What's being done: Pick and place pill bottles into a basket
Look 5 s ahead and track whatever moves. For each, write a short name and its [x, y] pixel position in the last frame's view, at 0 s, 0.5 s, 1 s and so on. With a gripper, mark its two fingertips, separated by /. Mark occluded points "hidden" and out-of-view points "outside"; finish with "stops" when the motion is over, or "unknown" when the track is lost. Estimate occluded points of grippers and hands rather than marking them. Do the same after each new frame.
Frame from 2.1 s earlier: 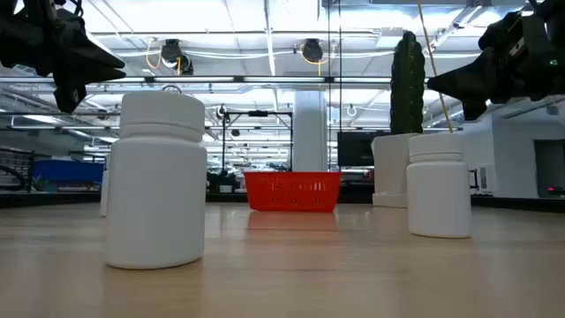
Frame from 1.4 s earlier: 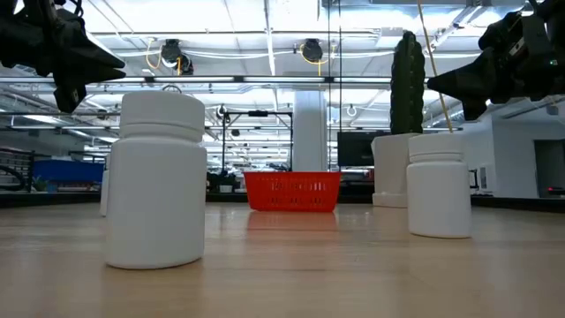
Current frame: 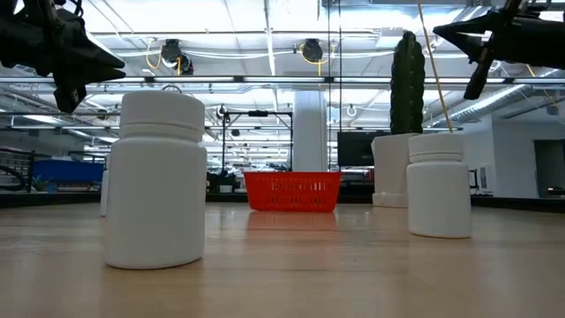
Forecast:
white pill bottle: [439, 185] [439, 185] [439, 185] [439, 185] [439, 185] [439, 185] [438, 185] [422, 173] [413, 182] [352, 181] [339, 183]
robot's right gripper: [431, 20]/[431, 20] outside [431, 6]/[392, 62] [439, 109]/[383, 134] [463, 151]/[407, 158] [449, 143]/[406, 153] [469, 160]/[432, 169] [447, 145]/[415, 158] [431, 144]/[409, 155] [362, 147]/[357, 152] [314, 94]/[319, 100]

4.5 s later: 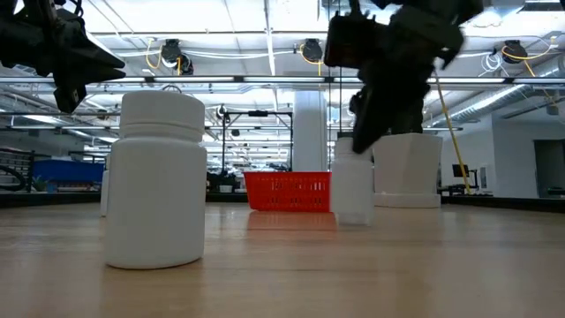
white pill bottle: [352, 181] [339, 183] [326, 185] [313, 186] stops
robot's right gripper: [362, 147]/[357, 152] [314, 94]/[319, 100] [308, 116]/[315, 119] [313, 162]/[320, 162] [311, 165]/[320, 165] [297, 117]/[307, 124] outside/[419, 26] outside outside outside outside

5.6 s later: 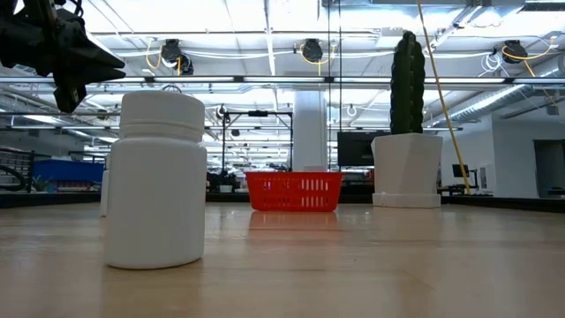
white pill bottle: hidden hidden hidden hidden [385, 101] [321, 129] [320, 149] [322, 160] [323, 169] [325, 180] [324, 185]
robot's right gripper: outside outside outside outside [389, 91]/[384, 101] [328, 124]/[328, 127] [326, 142]/[324, 143] [336, 154]/[332, 156] [335, 165]/[331, 167] [339, 169]/[333, 170] [342, 168]/[334, 169]

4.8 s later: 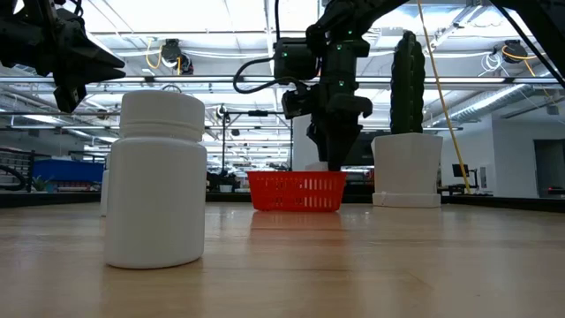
robot's left gripper: [125, 75]/[124, 67] [125, 75]/[124, 67] [125, 75]/[124, 67] [125, 75]/[124, 67] [127, 72]/[126, 64] [130, 11]/[127, 0] outside outside [157, 65]/[172, 45] [151, 103]/[158, 94] [124, 131]/[135, 120]
robot's right gripper: [339, 169]/[332, 170] [350, 142]/[345, 145] [352, 50]/[351, 52] [429, 38]/[429, 39] [435, 52]/[435, 52] [440, 108]/[440, 108] [443, 113]/[443, 113] stops

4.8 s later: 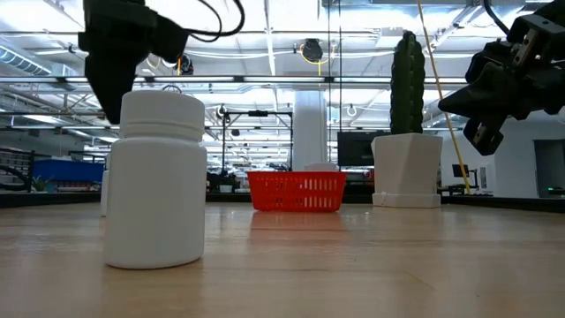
white pill bottle: [119, 184] hidden hidden hidden hidden hidden hidden hidden hidden [204, 178] [215, 182]
robot's left gripper: [118, 128]/[126, 120] [131, 136]/[143, 127] [119, 163]/[132, 154] [128, 162]/[139, 152] [135, 162]/[146, 154] [132, 170]/[143, 161] [134, 169]/[143, 161] [138, 166]/[143, 161] [149, 164]/[155, 157] [188, 138]/[195, 128] [228, 91]/[230, 88]

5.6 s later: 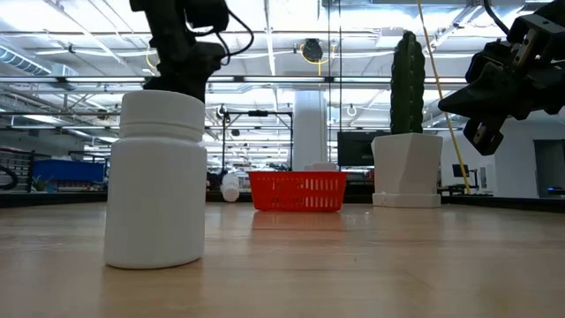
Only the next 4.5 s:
white pill bottle: [230, 187] [241, 188] [252, 188] hidden hidden hidden hidden hidden hidden hidden
robot's left gripper: [193, 122]/[204, 117] [209, 127]/[232, 118] [239, 160]/[264, 147] [249, 182]/[273, 169] [264, 174]/[289, 166] [273, 186]/[299, 179] [268, 152]/[292, 142] [226, 67]/[231, 49] [228, 9]/outside [178, 83]/[184, 32]

